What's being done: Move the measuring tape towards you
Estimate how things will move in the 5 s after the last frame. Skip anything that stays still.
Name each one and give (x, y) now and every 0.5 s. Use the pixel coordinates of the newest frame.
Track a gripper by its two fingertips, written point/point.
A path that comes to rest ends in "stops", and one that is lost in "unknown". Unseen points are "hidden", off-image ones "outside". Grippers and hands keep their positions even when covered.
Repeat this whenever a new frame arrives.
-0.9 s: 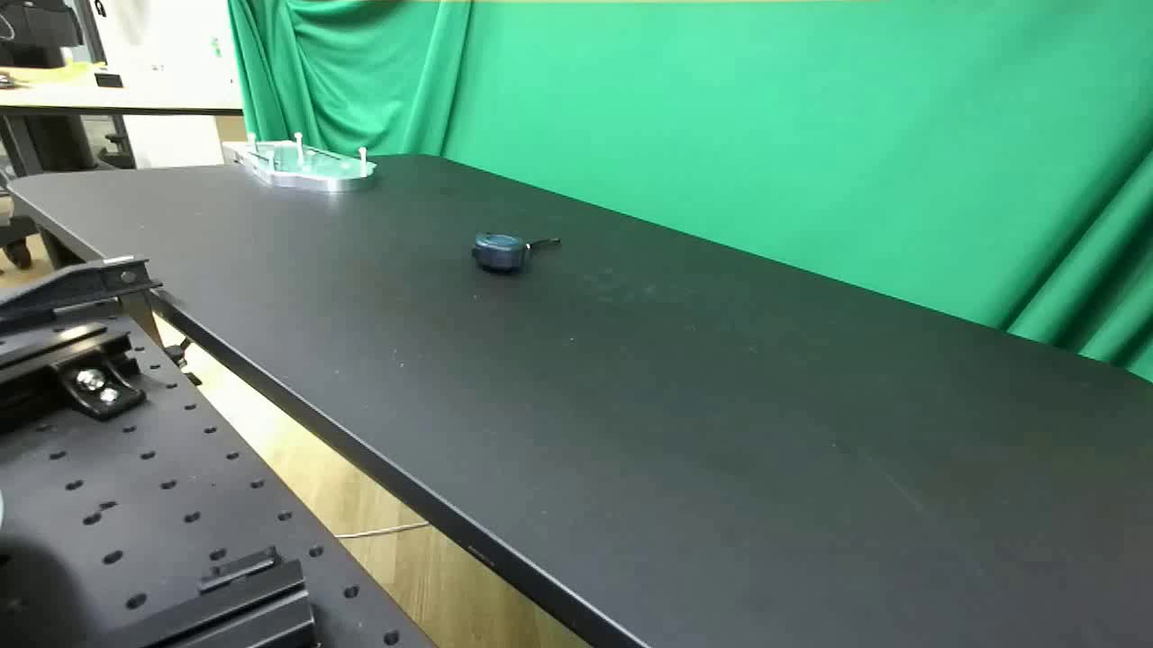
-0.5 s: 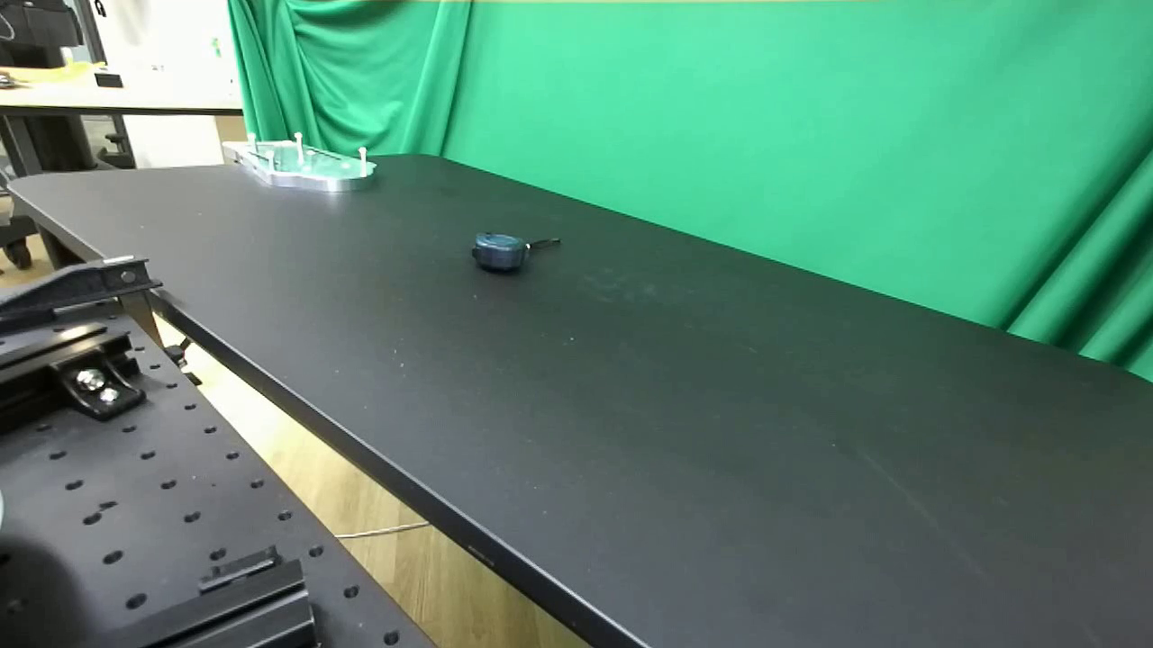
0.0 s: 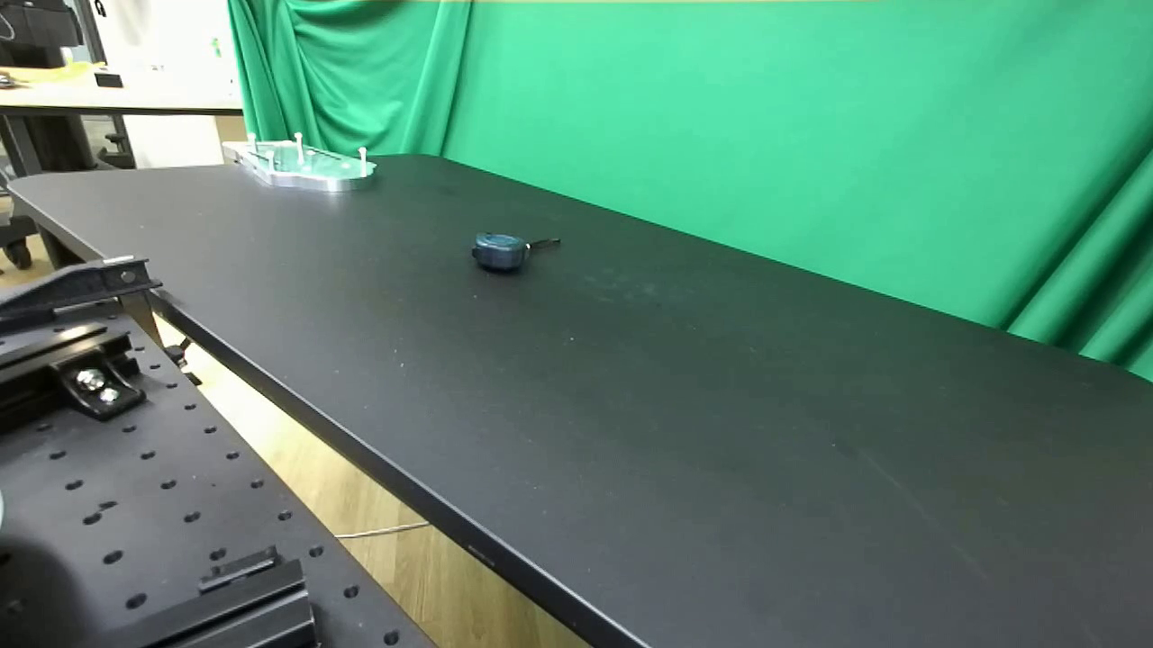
dark blue measuring tape: (501, 252) (501, 252) (501, 252) (501, 252) (501, 252) (501, 252) (501, 252) (501, 249) (501, 247) (504, 212) (500, 212)
gripper: outside outside (522, 101)/(429, 76) (540, 156)/(455, 134) (548, 182)/(465, 176) (535, 238)/(454, 234) (526, 250)/(452, 244) (528, 251)/(474, 246) (525, 245)/(476, 240) (532, 207)/(481, 201) (537, 213)/(479, 204)

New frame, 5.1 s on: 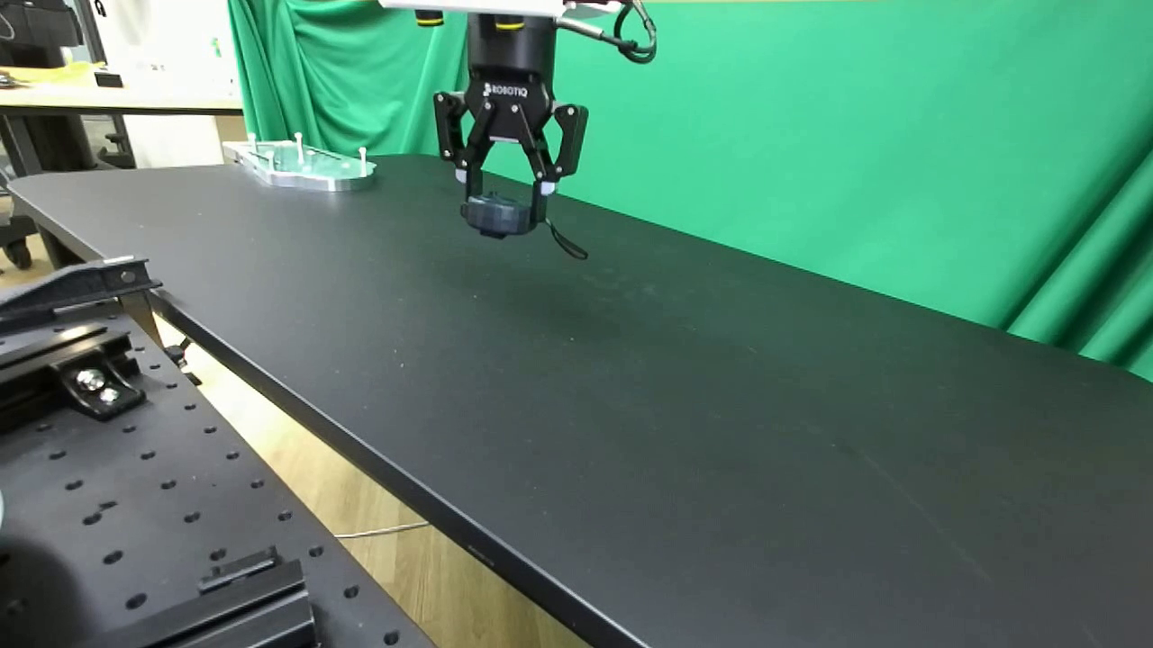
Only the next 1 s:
dark blue measuring tape: (499, 214) (498, 271) (508, 306)
gripper: (536, 220)/(477, 210) (538, 276)/(479, 262) (550, 311)/(491, 296)

